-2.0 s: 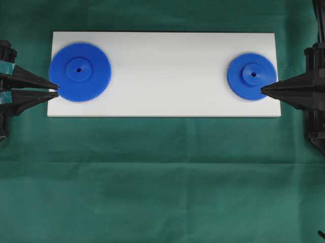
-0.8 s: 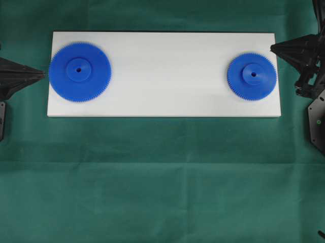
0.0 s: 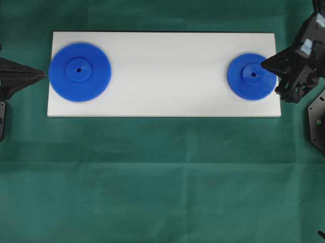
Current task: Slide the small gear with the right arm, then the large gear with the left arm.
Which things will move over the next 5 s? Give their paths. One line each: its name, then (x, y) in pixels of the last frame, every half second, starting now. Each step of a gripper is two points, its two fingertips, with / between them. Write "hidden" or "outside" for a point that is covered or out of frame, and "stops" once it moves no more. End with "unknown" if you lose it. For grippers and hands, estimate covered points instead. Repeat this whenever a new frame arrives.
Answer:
small blue gear: (252, 76) (252, 76) (252, 76) (250, 76) (233, 81) (173, 79) (133, 78) (130, 78) (130, 78) (131, 78) (174, 78)
robot's left gripper: (46, 73)/(46, 73) (46, 73)/(46, 73) (46, 73)/(46, 74) (46, 74)/(46, 74) (46, 74)/(46, 74) (46, 74)/(46, 74) (46, 75)/(46, 75) (47, 76)/(47, 76) (48, 77)/(48, 77) (46, 77)/(46, 77) (41, 79)/(41, 79)
robot's right gripper: (261, 73)/(269, 61) (254, 82)/(262, 70) (251, 83)/(260, 71) (252, 84)/(260, 73) (234, 89)/(242, 77) (166, 85)/(172, 71) (133, 85)/(138, 71) (129, 85)/(134, 70) (129, 85)/(134, 70) (130, 85)/(135, 70) (177, 85)/(183, 71)

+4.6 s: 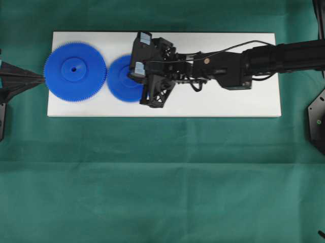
small blue gear: (132, 78) (185, 78) (230, 78) (239, 78) (249, 78) stops
robot's left gripper: (46, 77)/(46, 77) (42, 80)/(42, 80) (42, 80)/(42, 80) (42, 77)/(42, 77) (42, 77)/(42, 77) (42, 77)/(42, 77) (52, 73)/(52, 73) (71, 62)/(71, 62) (80, 61)/(80, 61) (80, 61)/(80, 61) (81, 64)/(81, 64)
robot's right gripper: (133, 85)/(138, 71) (192, 85)/(199, 72) (241, 86)/(249, 74) (260, 88)/(268, 76) (252, 84)/(260, 73) (253, 71)/(262, 58) (258, 64)/(267, 51) (260, 65)/(268, 51) (263, 59)/(272, 45) stops

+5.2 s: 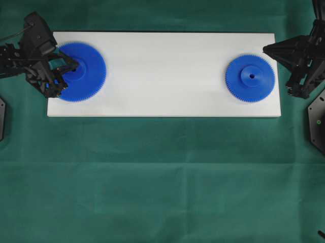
large blue gear: (75, 71) (75, 71) (74, 72) (73, 73) (100, 70) (152, 66) (196, 67) (206, 71) (205, 72) (203, 73) (181, 77)
small blue gear: (250, 78) (250, 78) (250, 78) (250, 78) (250, 78) (250, 78) (256, 80) (261, 82) stops
robot's left gripper: (78, 66)/(78, 66) (74, 67)/(74, 67) (77, 68)/(77, 68) (74, 71)/(74, 71) (94, 70)/(94, 70) (165, 62)/(165, 62) (211, 67)/(211, 67) (210, 72)/(210, 72) (208, 72)/(208, 72) (211, 72)/(211, 72) (189, 75)/(189, 75)

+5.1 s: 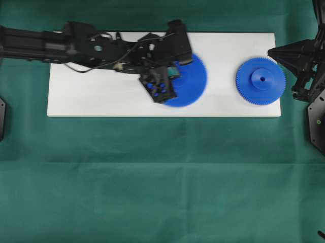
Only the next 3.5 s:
large blue gear: (177, 77) (128, 74) (78, 76) (76, 77) stops
robot's left gripper: (180, 76)/(180, 76) (128, 73)/(128, 73) (77, 75)/(77, 75) (80, 72)/(80, 72) (85, 61)/(85, 61) (76, 58)/(76, 58) (73, 75)/(73, 75) (68, 90)/(68, 90)
robot's right gripper: (269, 64)/(277, 49) (268, 66)/(276, 51) (268, 67)/(275, 52) (268, 67)/(276, 52) (268, 67)/(275, 52) (269, 67)/(276, 52) (264, 81)/(269, 65) (262, 95)/(264, 77)

